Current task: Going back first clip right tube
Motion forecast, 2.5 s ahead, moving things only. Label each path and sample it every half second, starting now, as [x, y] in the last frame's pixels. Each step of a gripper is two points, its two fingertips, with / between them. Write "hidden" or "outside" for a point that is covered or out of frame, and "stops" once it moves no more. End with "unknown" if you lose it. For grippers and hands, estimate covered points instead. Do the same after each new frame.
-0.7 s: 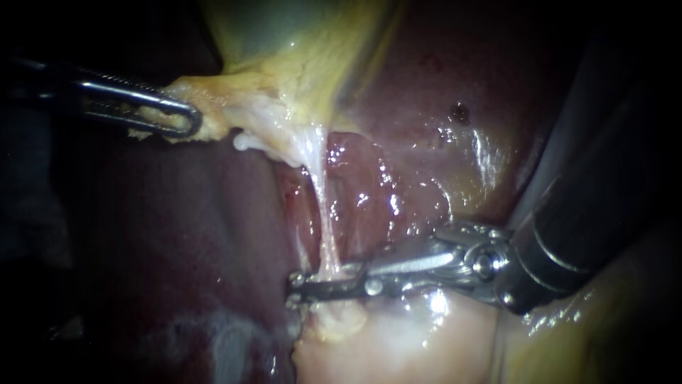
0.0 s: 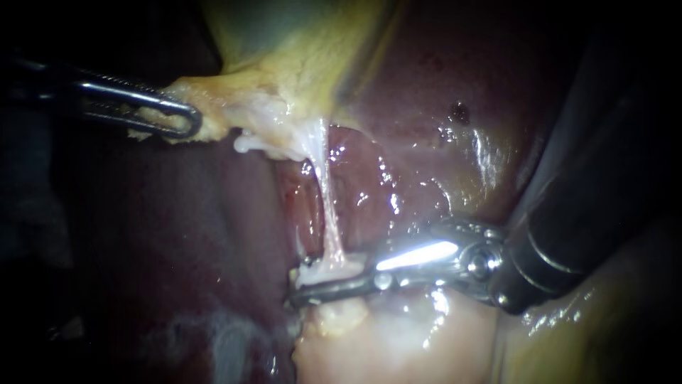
white surgical clip: [328, 272] [329, 270] [334, 269] [335, 270] [340, 271] [344, 273]
left gripper: [200, 122]/[195, 111] [200, 122]/[195, 111] [200, 122]/[195, 111] [204, 125]/[198, 114] [215, 131]/[209, 121] [226, 137]/[220, 127]
right gripper: [291, 300]/[302, 266] [297, 291]/[305, 247] [329, 275]/[332, 218] [369, 264]/[367, 202] [383, 258]/[380, 195] [397, 252]/[394, 188]

